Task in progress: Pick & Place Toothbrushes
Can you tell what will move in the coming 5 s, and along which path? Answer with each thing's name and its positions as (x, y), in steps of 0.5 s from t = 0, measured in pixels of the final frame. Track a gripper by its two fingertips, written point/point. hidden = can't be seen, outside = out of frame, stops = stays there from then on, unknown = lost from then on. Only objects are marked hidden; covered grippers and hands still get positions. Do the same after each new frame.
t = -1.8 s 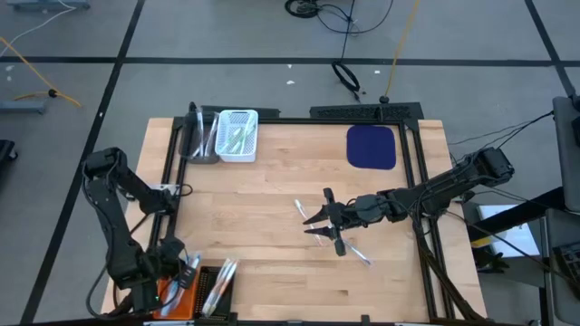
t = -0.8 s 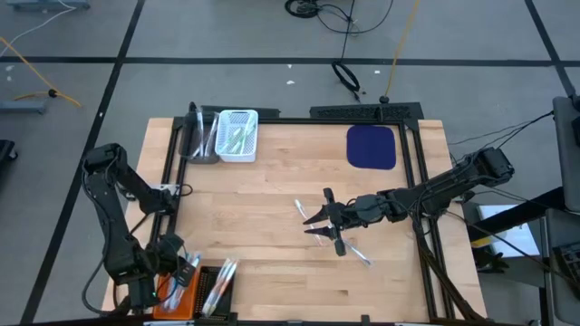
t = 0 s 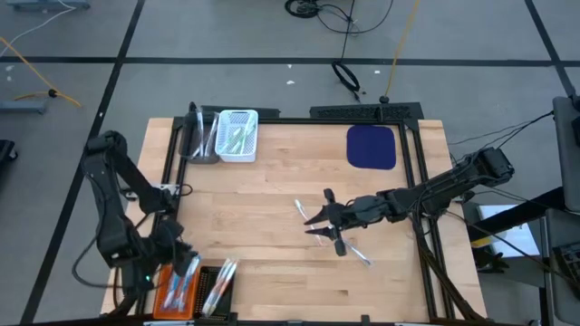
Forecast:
gray wrapped toothbrush: (351, 245) (351, 245) (351, 245) (351, 245) (349, 246) (347, 243) (330, 231) (318, 218) (315, 231) (311, 237) (310, 238)
robot's left gripper: (191, 247)/(197, 254) (221, 212)/(227, 220) (250, 215)/(256, 224) (257, 216)/(263, 225) (257, 216)/(263, 225) (257, 216)/(263, 225) (265, 219)/(270, 228) (285, 212)/(289, 223) (309, 215)/(312, 227) (305, 232)/(306, 244) (296, 233)/(297, 243)
robot's right gripper: (306, 231)/(305, 224) (315, 226)/(316, 220) (339, 229)/(340, 224) (342, 238)/(343, 233) (343, 241)/(344, 236) (343, 235)/(343, 235) (329, 225)/(329, 225) (321, 215)/(321, 215) (318, 214)/(318, 214) (320, 220)/(320, 220) (320, 224)/(320, 224)

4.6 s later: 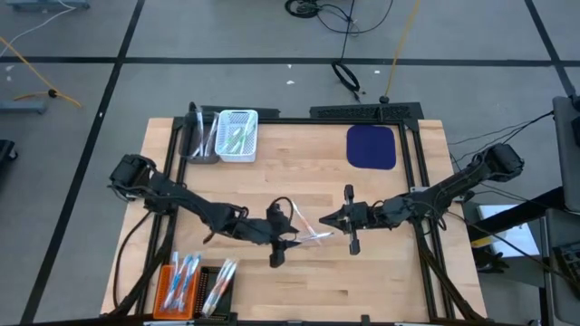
gray wrapped toothbrush: (310, 238) (310, 238) (310, 238) (310, 239) (307, 239) (304, 232) (303, 212) (306, 198) (310, 196) (312, 204) (313, 212)
robot's left gripper: (300, 232)/(301, 243) (295, 233)/(297, 243) (296, 233)/(297, 243) (295, 233)/(297, 243) (295, 233)/(297, 243) (295, 233)/(297, 243) (298, 230)/(300, 241) (305, 217)/(309, 227) (303, 210)/(308, 220) (307, 206)/(311, 219) (313, 205)/(315, 218)
robot's right gripper: (320, 220)/(320, 220) (323, 228)/(323, 228) (328, 239)/(327, 232) (326, 241)/(325, 229) (328, 241)/(327, 231) (326, 236)/(326, 234) (322, 213)/(322, 213) (327, 197)/(328, 197) (330, 203)/(331, 203) (337, 214)/(337, 213) (335, 220)/(335, 219)

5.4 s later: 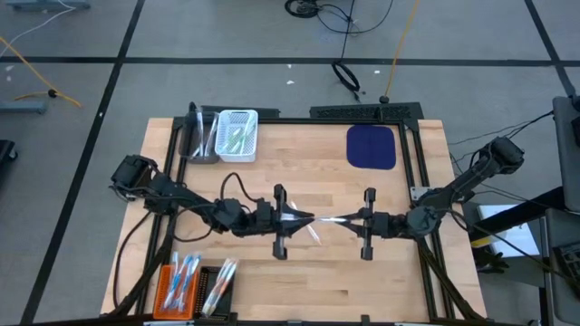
gray wrapped toothbrush: (314, 218) (314, 218) (278, 190) (233, 153) (206, 132) (202, 131) (204, 133) stops
robot's left gripper: (314, 216)/(314, 220) (314, 217)/(314, 218) (296, 197)/(296, 197) (242, 152)/(242, 152) (205, 135)/(205, 135) (195, 135)/(195, 135) (194, 138)/(194, 138) (190, 138)/(190, 138) (183, 142)/(188, 142) (176, 139)/(190, 140) (180, 130)/(195, 129)
robot's right gripper: (335, 220)/(335, 219) (334, 223)/(334, 218) (332, 221)/(333, 212) (331, 216)/(332, 208) stops

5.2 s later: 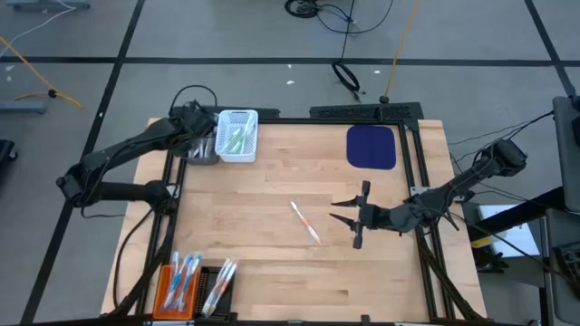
orange wrapped toothbrush: (306, 223) (306, 223) (306, 223) (306, 223) (306, 223) (300, 226) (302, 214) (304, 204) stops
robot's left gripper: (177, 126)/(192, 125) (192, 117)/(206, 116) (225, 141)/(236, 147) (236, 166)/(245, 175) (237, 179)/(245, 191) (242, 192)/(250, 204) (243, 195)/(251, 206) (256, 197)/(264, 208) (278, 197)/(284, 211) (296, 198)/(301, 212) (297, 189)/(303, 202)
robot's right gripper: (330, 213)/(331, 205) (329, 206)/(331, 199) (319, 216)/(320, 209) (316, 226)/(317, 219) (314, 233)/(315, 227) (310, 238)/(311, 233) (315, 234)/(315, 234) (317, 210)/(317, 210) (318, 210)/(318, 210) (320, 216)/(320, 216) (318, 216)/(318, 216)

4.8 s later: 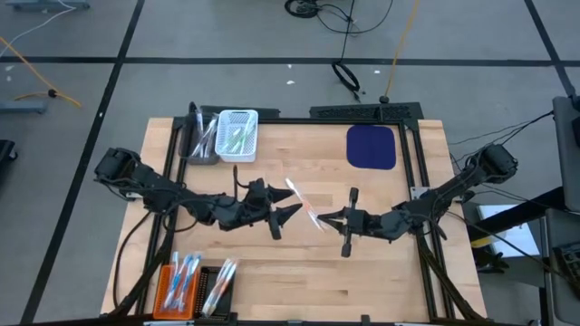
orange wrapped toothbrush: (305, 205) (306, 205) (307, 205) (306, 207) (284, 228) (249, 259) (230, 272) (216, 281) (209, 287) (213, 288) (215, 288)
robot's left gripper: (297, 192)/(302, 205) (299, 189)/(304, 202) (302, 197)/(302, 197) (302, 202)/(302, 202) (292, 226)/(292, 226) (258, 260)/(258, 260) (231, 279)/(231, 279) (220, 283)/(220, 283) (220, 285)/(220, 285) (222, 283)/(222, 284) (222, 278)/(223, 282)

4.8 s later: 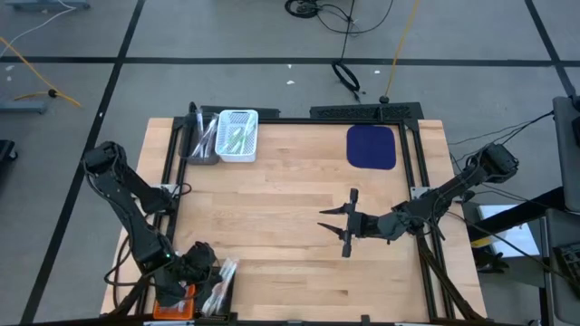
robot's left gripper: (222, 280)/(223, 282) (228, 263)/(229, 268) (230, 211)/(233, 216) (241, 195)/(242, 200) (226, 188)/(227, 193) stops
robot's right gripper: (318, 222)/(320, 213) (318, 222)/(320, 213) (327, 214)/(329, 205) (356, 193)/(358, 185) (371, 185)/(373, 177) (372, 183)/(375, 175) (367, 207)/(367, 199) (365, 214)/(364, 206) (364, 214)/(362, 206) (365, 208)/(364, 201) (365, 189)/(366, 181)

